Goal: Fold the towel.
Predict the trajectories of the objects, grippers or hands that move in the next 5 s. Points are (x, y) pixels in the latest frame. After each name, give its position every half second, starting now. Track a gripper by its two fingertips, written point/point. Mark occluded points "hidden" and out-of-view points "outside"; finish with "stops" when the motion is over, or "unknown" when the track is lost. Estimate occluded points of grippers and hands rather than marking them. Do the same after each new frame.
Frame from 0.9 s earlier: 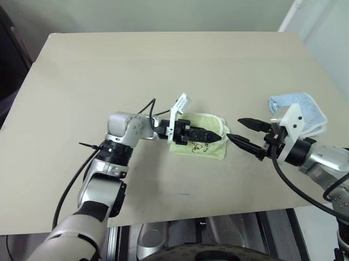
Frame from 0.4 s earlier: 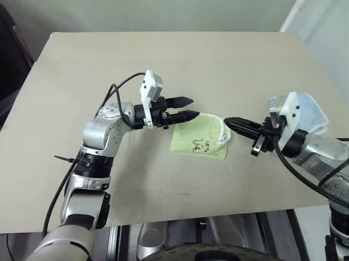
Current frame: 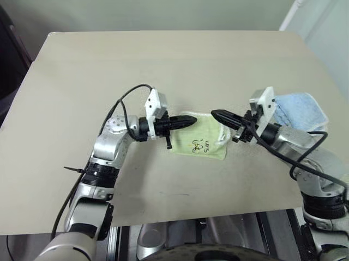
green towel: (200, 135) (200, 135) (200, 135) (200, 136) (203, 136) (206, 137) (212, 139) (217, 140) (206, 128) (163, 102) (114, 91)
left gripper: (197, 119)/(197, 120) (201, 133)/(201, 134) (192, 124)/(194, 132) (179, 110)/(184, 127) (184, 124)/(189, 131) (189, 137)/(194, 134) (198, 143)/(203, 138) (203, 144)/(206, 142) (192, 130)/(193, 130) (150, 107)/(151, 106) (104, 101)/(106, 100)
right gripper: (212, 111)/(211, 113) (206, 130)/(206, 131) (213, 127)/(209, 131) (223, 118)/(216, 129) (230, 118)/(220, 131) (238, 117)/(223, 133) (243, 116)/(226, 134) (245, 116)/(228, 134) (247, 114)/(229, 131) (244, 109)/(226, 127) (237, 106)/(221, 125)

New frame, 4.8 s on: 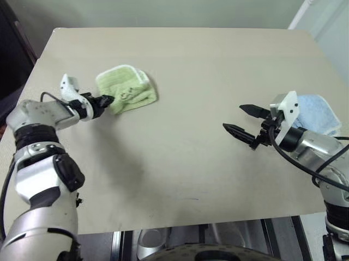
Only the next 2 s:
green towel: (126, 89) (96, 94) (66, 99) (54, 101) (53, 102)
left gripper: (113, 99)/(115, 98) (90, 104)/(93, 103) (68, 109)/(71, 107) (72, 112)/(81, 110) (95, 114)/(113, 112)
right gripper: (239, 106)/(222, 124) (233, 106)/(218, 125) (226, 107)/(213, 127) stops

